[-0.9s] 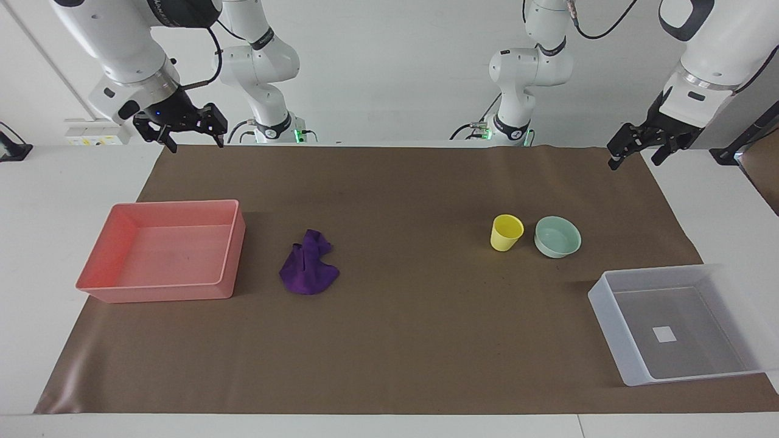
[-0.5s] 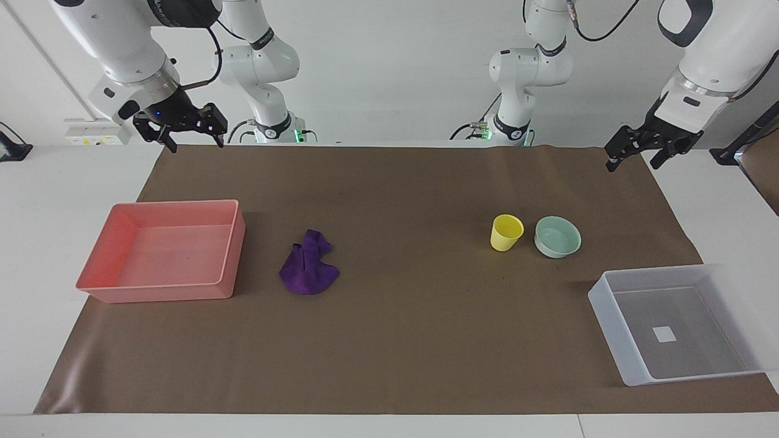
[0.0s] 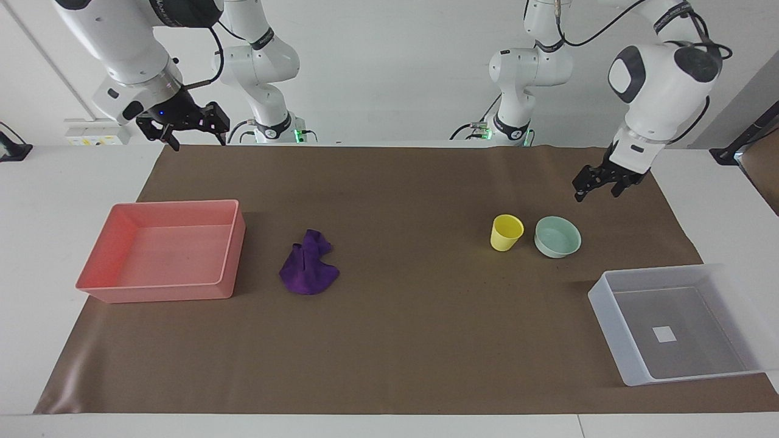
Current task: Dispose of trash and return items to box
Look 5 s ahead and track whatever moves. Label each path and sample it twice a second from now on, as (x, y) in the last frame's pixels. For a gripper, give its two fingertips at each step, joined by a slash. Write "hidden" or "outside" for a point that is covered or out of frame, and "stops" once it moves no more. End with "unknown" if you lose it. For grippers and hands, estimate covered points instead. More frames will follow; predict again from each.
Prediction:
purple cloth: (309, 264) (309, 264) (309, 264) (309, 264) (306, 262) (294, 253) (255, 235) (180, 224) (178, 236) (190, 248) (190, 248)
pale green bowl: (557, 236) (557, 236) (557, 230) (608, 250) (659, 293) (657, 320) (656, 331) stops
yellow cup: (506, 232) (506, 232) (506, 232) (506, 232) (506, 232) (506, 232) (506, 232) (506, 232) (506, 232) (508, 232) (615, 269)
robot's left gripper: (579, 201)/(612, 196) (554, 236)/(582, 231) (564, 242)/(570, 241) (629, 211)/(630, 210) (670, 305)/(671, 304) (668, 332)/(676, 326) (642, 268)/(675, 256) (517, 229)/(551, 226) (510, 224)/(531, 223) (520, 230)/(521, 229) (642, 229)/(643, 229)
robot's right gripper: (179, 146)/(222, 142) (178, 151)/(222, 146) (235, 215)/(275, 207) (276, 266)/(310, 258) (294, 271)/(311, 267) (295, 265)/(299, 264) (244, 234)/(248, 234) (166, 226)/(170, 226) (165, 238)/(170, 237) (163, 241)/(189, 237) (178, 234)/(218, 228)

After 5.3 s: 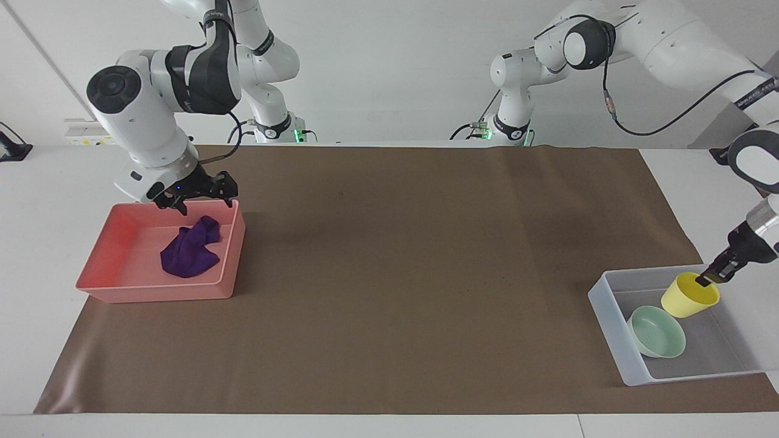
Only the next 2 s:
yellow cup: (689, 294) (671, 327) stops
robot's left gripper: (701, 285)/(702, 285) (678, 318)/(683, 312) (665, 283)/(690, 264) (600, 203)/(633, 193) (626, 170)/(663, 166)
robot's right gripper: (186, 209)/(227, 202) (173, 153)/(217, 147) (176, 142)/(219, 135) stops

